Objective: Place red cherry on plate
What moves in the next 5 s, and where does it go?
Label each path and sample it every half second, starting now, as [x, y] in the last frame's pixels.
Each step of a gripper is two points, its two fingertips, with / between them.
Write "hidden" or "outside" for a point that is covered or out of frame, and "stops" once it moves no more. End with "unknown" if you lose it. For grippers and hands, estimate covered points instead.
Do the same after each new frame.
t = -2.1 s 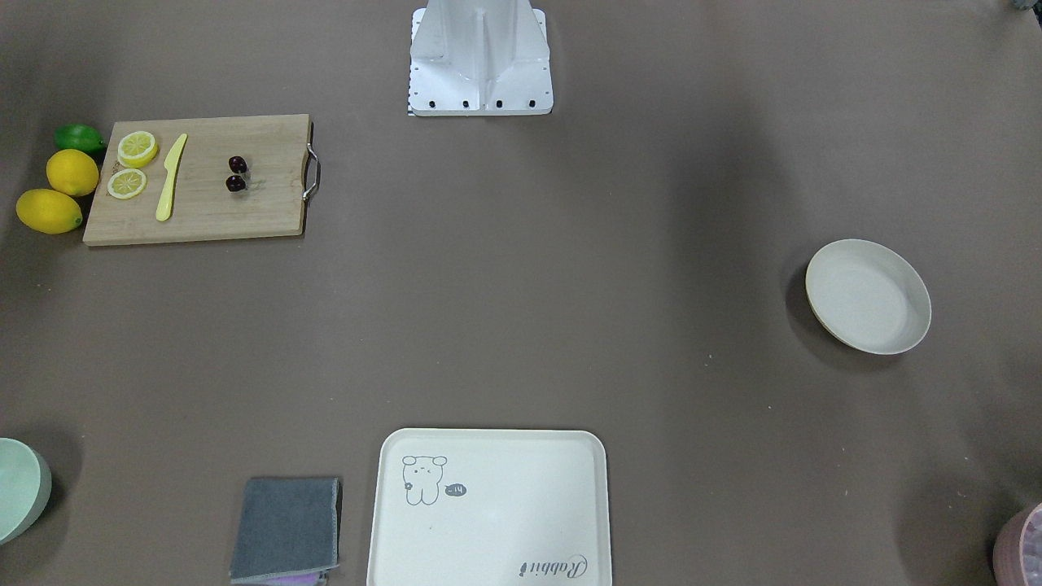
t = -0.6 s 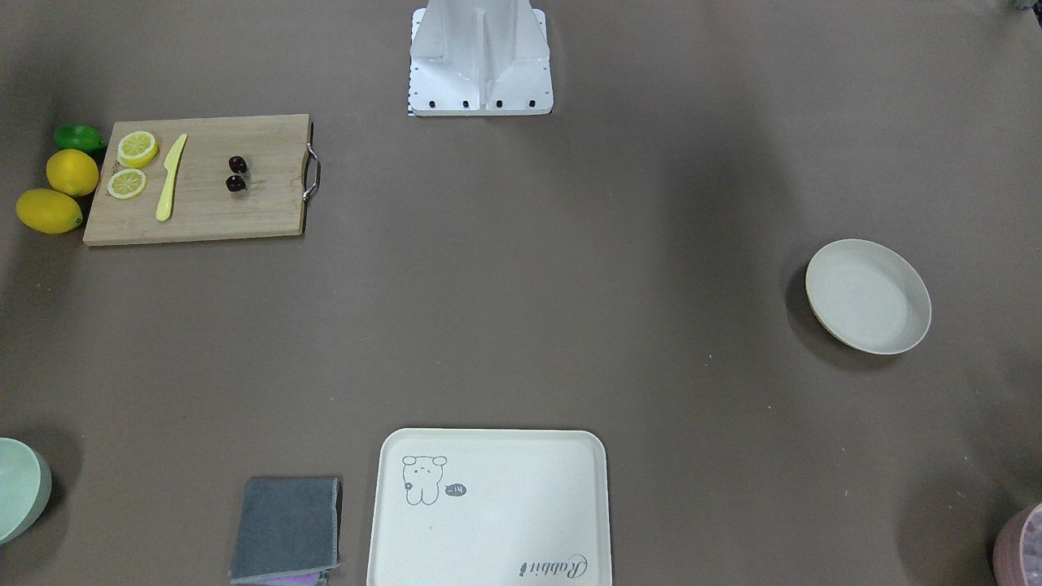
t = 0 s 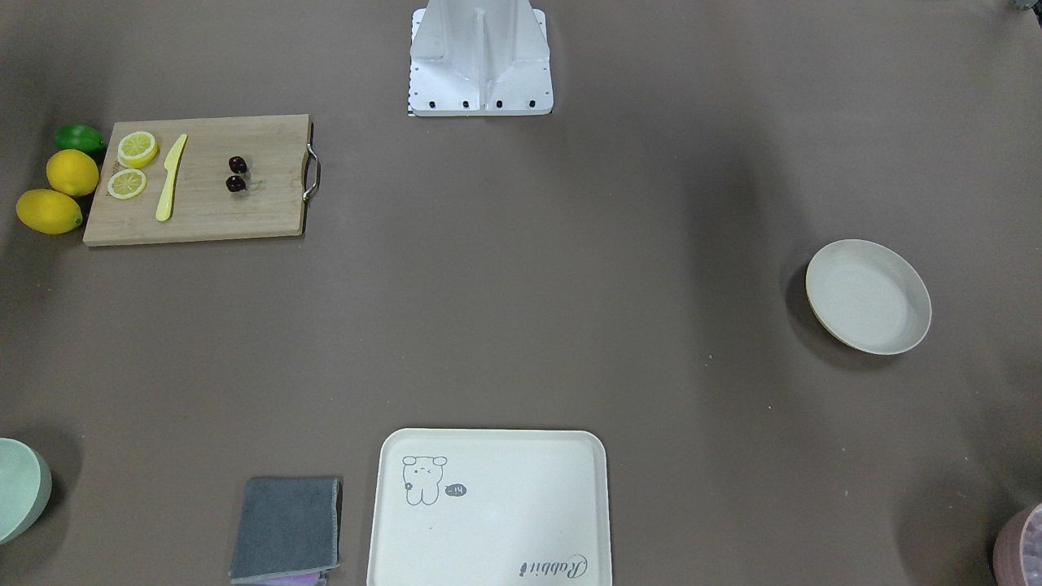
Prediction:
round white plate: [868, 296] [868, 296] [873, 291] [878, 284] [861, 286] [824, 287] [691, 269] [557, 250] [497, 244] [493, 245] [488, 247]
robot's left gripper: outside [1007, 310]/[950, 285] [967, 316]/[919, 297] [939, 310]/[928, 306] [932, 308]/[930, 307] [903, 299]/[900, 298] [783, 267]/[781, 266] [612, 252]/[610, 252] [552, 242]/[547, 241] [620, 246]/[579, 240] [840, 237]/[771, 227]
robot's right gripper: outside outside outside outside outside outside outside outside outside outside [41, 174]/outside

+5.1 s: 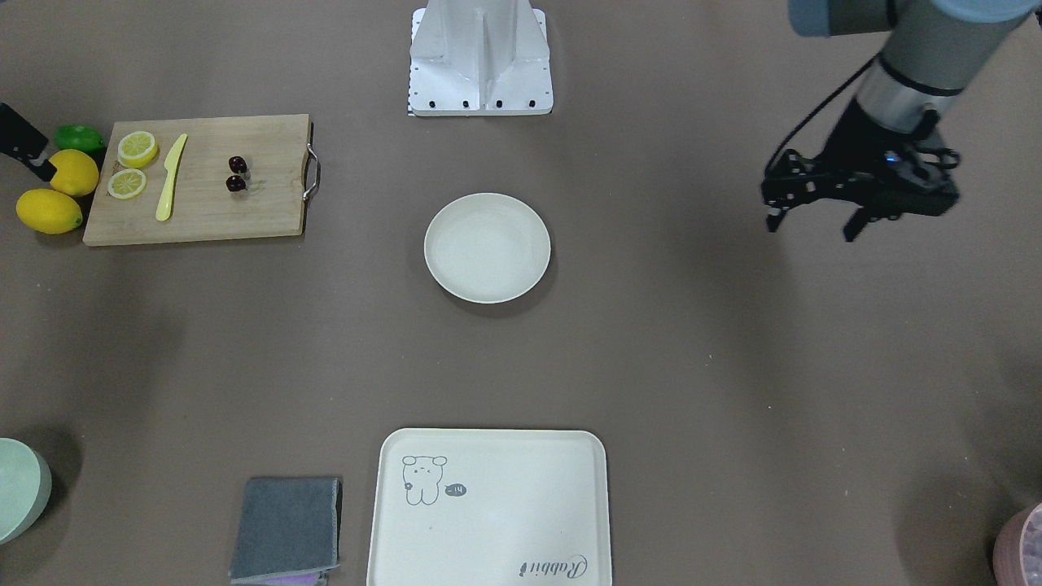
pair of dark red cherries: [238, 174] [238, 174] [238, 174] [238, 174] [238, 174] [238, 174] [238, 175] [238, 179] [272, 183] [332, 187] [387, 210]
robot's left gripper: [926, 246]/[852, 234] outside/[1001, 250] outside/[1009, 249] outside/[1009, 248] outside/[1009, 247] outside/[1009, 245] outside/[1008, 242] outside/[1008, 241] outside/[1007, 240] outside/[1007, 240] outside/[1006, 246]
robot's right gripper: [79, 168]/[16, 162] [179, 170]/[120, 161] [237, 163]/[180, 155] [250, 161]/[201, 156] [258, 161]/[217, 158] [252, 165]/[218, 165] [261, 172]/[231, 172] [249, 177]/[235, 177] [264, 179]/[249, 179] [340, 184]/[326, 184] [434, 209]/[420, 207]

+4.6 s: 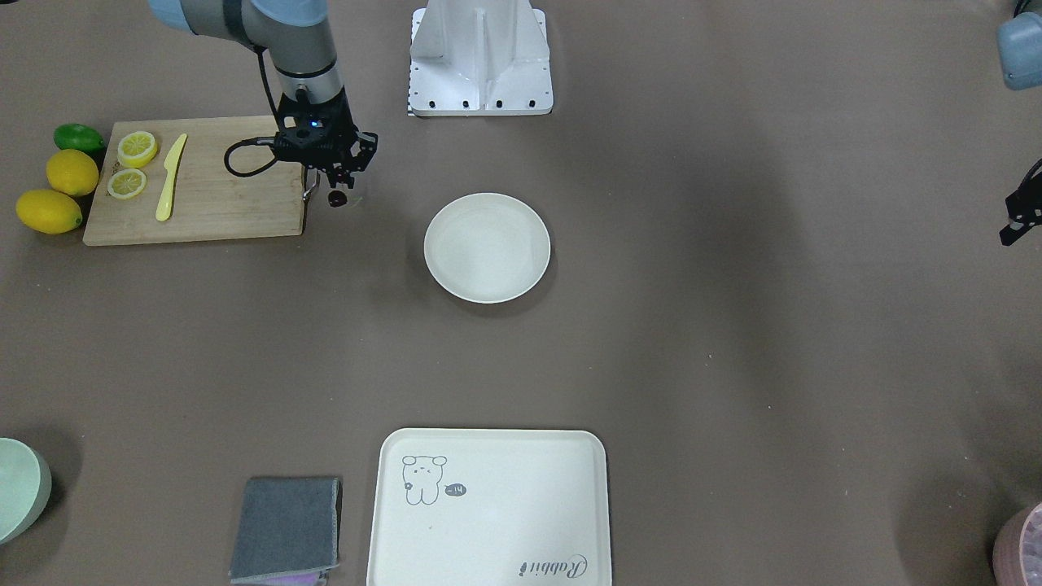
pair of dark red cherries: [340, 187] [394, 213] [449, 240] [495, 262] stops
robot's left gripper: outside/[1007, 241] outside/[1006, 247] outside/[1006, 251] outside/[1001, 236] outside outside stops
robot's right gripper: [353, 187]/[339, 186] [445, 213]/[431, 211] [505, 238]/[479, 232] [508, 232]/[449, 219] [401, 250]/[336, 241] [198, 277]/[118, 278] outside outside outside outside outside

